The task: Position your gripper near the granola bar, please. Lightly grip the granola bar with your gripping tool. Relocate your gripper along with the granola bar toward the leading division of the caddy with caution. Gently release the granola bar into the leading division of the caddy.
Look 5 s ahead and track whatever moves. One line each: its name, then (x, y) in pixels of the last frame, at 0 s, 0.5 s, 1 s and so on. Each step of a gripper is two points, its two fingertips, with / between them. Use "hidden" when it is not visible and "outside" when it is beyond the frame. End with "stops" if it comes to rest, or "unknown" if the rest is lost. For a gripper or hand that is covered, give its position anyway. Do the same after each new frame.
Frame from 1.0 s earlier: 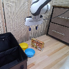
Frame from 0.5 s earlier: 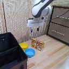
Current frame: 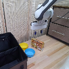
yellow granola bar box: (38, 45) (38, 45) (38, 45) (38, 45) (38, 45) (37, 45) (38, 39) (39, 30) (40, 21) (40, 18) (37, 19)
gripper: (42, 33)/(36, 34) (43, 35)/(37, 36) (42, 39)/(37, 40) (41, 42)/(36, 43) (40, 43)/(36, 44) (39, 44)/(37, 44) (39, 37)/(38, 38) (40, 29)/(39, 29) (41, 20)/(39, 20) (42, 17)/(40, 17) (39, 18)/(37, 18)

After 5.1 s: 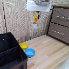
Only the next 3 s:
yellow granola bar box: (36, 20) (29, 24) (22, 28) (16, 33) (11, 40) (8, 46) (10, 52)
gripper: (38, 19)/(36, 18) (32, 22)/(29, 22) (24, 26)/(22, 26) (17, 31)/(15, 30) (12, 38)/(10, 37) (9, 42)/(8, 41) (11, 47)/(9, 46)

